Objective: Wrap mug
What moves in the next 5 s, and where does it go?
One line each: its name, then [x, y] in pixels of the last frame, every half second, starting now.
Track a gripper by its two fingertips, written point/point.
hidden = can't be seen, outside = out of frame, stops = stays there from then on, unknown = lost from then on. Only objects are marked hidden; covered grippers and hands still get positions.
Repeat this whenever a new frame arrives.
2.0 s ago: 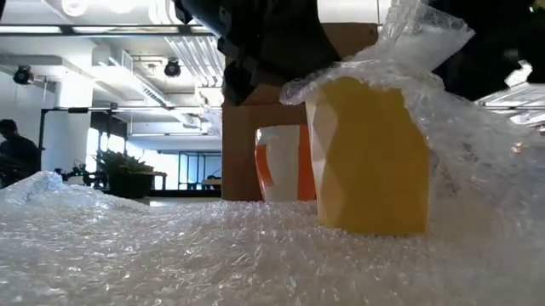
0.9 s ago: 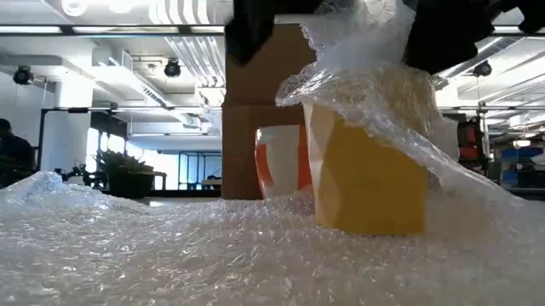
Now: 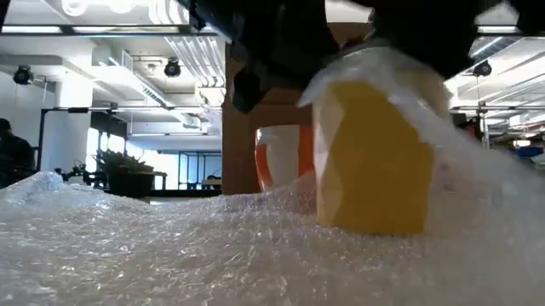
left gripper: [349, 106]/[359, 100] [362, 78]/[372, 72] [356, 106]/[366, 100] [357, 109]/[367, 103] [360, 99]/[370, 93] [351, 96]/[378, 84] [319, 100]/[387, 85] [349, 106]/[366, 100] [351, 110]/[361, 105] [352, 108]/[362, 103] [355, 94]/[366, 88]
right gripper: [383, 92]/[393, 95] [387, 95]/[398, 99] [381, 100]/[391, 104] [378, 66]/[388, 70] [375, 59]/[387, 63] [375, 65]/[387, 68] [373, 61]/[385, 65] [362, 58]/[374, 61] [397, 41]/[407, 45] [388, 80]/[406, 84] [392, 96]/[403, 99]

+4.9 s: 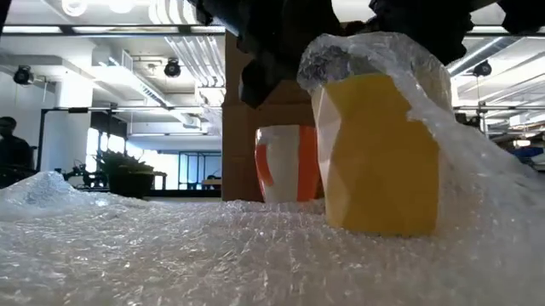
yellow faceted mug: [381, 152] [384, 151] [382, 150] [380, 151] [382, 152] [385, 152] [385, 153] [384, 152] [385, 152] [374, 144] [375, 141]
bubble wrap sheet: [304, 221] [303, 221] [304, 221] [301, 222] [287, 221] [277, 217] [277, 216] [277, 218] [278, 218] [285, 220] [294, 221]
left gripper: [358, 98]/[368, 92] [347, 79]/[357, 72] [335, 80]/[347, 72] [342, 104]/[354, 98] [346, 109]/[357, 103] [347, 109]/[358, 103] [349, 109]/[359, 103] [365, 91]/[375, 84] [372, 89]/[383, 83] [344, 119]/[355, 113] [344, 122]/[355, 115]
right gripper: [392, 95]/[403, 99] [391, 97]/[402, 100] [388, 99]/[399, 103] [385, 100]/[396, 104] [384, 83]/[396, 87] [382, 53]/[395, 55] [388, 55]/[400, 55] [397, 95]/[409, 99] [396, 99]/[408, 103] [374, 79]/[386, 82] [370, 71]/[382, 75]

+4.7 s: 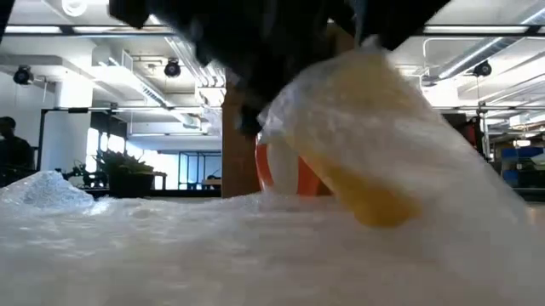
yellow faceted mug: [366, 139] [381, 143] [396, 148] [411, 153] [398, 148] [384, 144] [384, 144] [394, 143] [389, 143] [383, 144] [380, 143]
bubble wrap sheet: [290, 221] [297, 221] [304, 221] [311, 221] [307, 221] [302, 221] [301, 221] [298, 219] [294, 219] [290, 218] [284, 217]
left gripper: [328, 132]/[339, 126] [354, 115]/[365, 109] [381, 98]/[391, 91] [407, 81]/[417, 74] [387, 106]/[397, 99] [366, 132]/[376, 125] [366, 132]/[376, 125] [370, 128]/[381, 121] [375, 119]/[385, 113] [376, 112]/[387, 106] [363, 111]/[373, 105]
right gripper: [358, 64]/[370, 67] [378, 76]/[390, 80] [399, 89]/[410, 93] [419, 102]/[430, 105] [414, 86]/[427, 89] [409, 70]/[424, 72] [392, 59]/[404, 63] [396, 72]/[409, 76] [401, 78]/[413, 82] [402, 82]/[415, 86] [392, 78]/[404, 82]

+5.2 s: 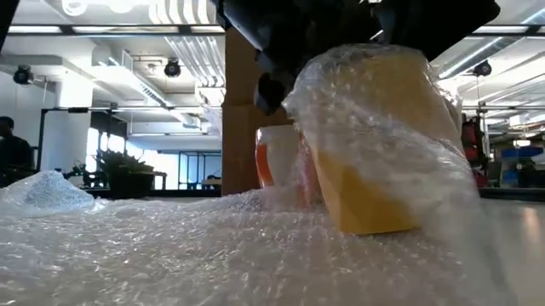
yellow faceted mug: [379, 143] [369, 145] [375, 149] [376, 149] [384, 146] [389, 144] [381, 150] [382, 150] [382, 150] [382, 145] [385, 126]
bubble wrap sheet: [281, 217] [266, 216] [267, 215] [267, 215] [267, 213] [268, 213] [276, 216] [278, 216] [278, 216] [279, 206] [295, 172]
left gripper: [358, 110]/[368, 105] [338, 109]/[348, 104] [342, 105]/[353, 99] [348, 93]/[358, 88] [370, 83]/[381, 77] [382, 84]/[393, 78] [362, 99]/[373, 93] [364, 99]/[374, 93] [363, 90]/[373, 84] [368, 54]/[378, 47] [357, 44]/[367, 38]
right gripper: [387, 76]/[400, 80] [377, 73]/[390, 77] [369, 64]/[382, 67] [389, 71]/[404, 74] [413, 92]/[428, 95] [420, 87]/[433, 90] [421, 66]/[433, 70] [436, 112]/[449, 117] [408, 89]/[421, 94] [407, 86]/[420, 90] [418, 71]/[430, 75]

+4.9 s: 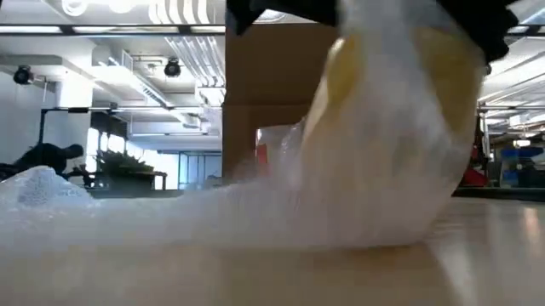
yellow faceted mug: [389, 124] [369, 132] [348, 140] [340, 143] stops
bubble wrap sheet: [298, 170] [282, 182] [266, 195] [260, 200] [260, 200] [251, 191] [232, 171] [215, 153] stops
left gripper: [375, 38]/[385, 31] [286, 67]/[295, 62] [197, 96]/[205, 93] [89, 146]/[101, 140] [13, 205]/[21, 195] [58, 188]/[68, 178] [121, 111]/[135, 105] [192, 45]/[207, 40] [275, 57]/[286, 49] [271, 67]/[282, 59] [227, 64]/[238, 58]
right gripper: [417, 72]/[430, 76] [419, 66]/[430, 70] [422, 60]/[431, 63] [455, 81]/[463, 85] [468, 116]/[476, 121] [458, 133]/[467, 138] [438, 127]/[448, 131] [411, 97]/[425, 104] [370, 25]/[395, 42] [351, 57]/[375, 67] [353, 61]/[375, 70]

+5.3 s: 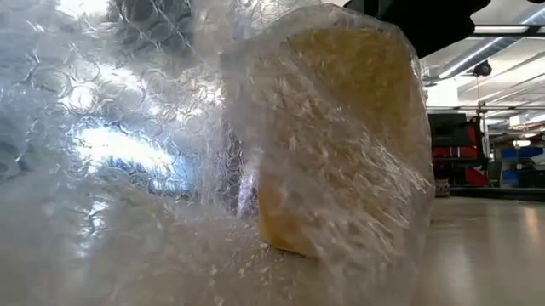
bubble wrap sheet: [215, 153] [215, 153] [230, 157] [263, 159] [297, 161] [319, 162] [323, 156] [326, 148] [317, 151] [301, 153] [297, 156]
left gripper: [177, 56]/[189, 51] [187, 58]/[201, 53] [307, 64]/[318, 56] [308, 67]/[319, 60] [310, 70]/[321, 63] [315, 65]/[327, 59] [310, 73]/[322, 67] [297, 94]/[309, 88] [285, 95]/[298, 89] [290, 72]/[302, 65] [293, 76]/[306, 69]
right gripper: [353, 61]/[375, 70] [353, 61]/[375, 70] [356, 15]/[370, 21] [362, 37]/[376, 43] [367, 59]/[382, 65] [370, 72]/[385, 78] [364, 68]/[379, 73] [355, 61]/[370, 66] [341, 38]/[355, 44] [370, 75]/[385, 80] [368, 76]/[383, 81]

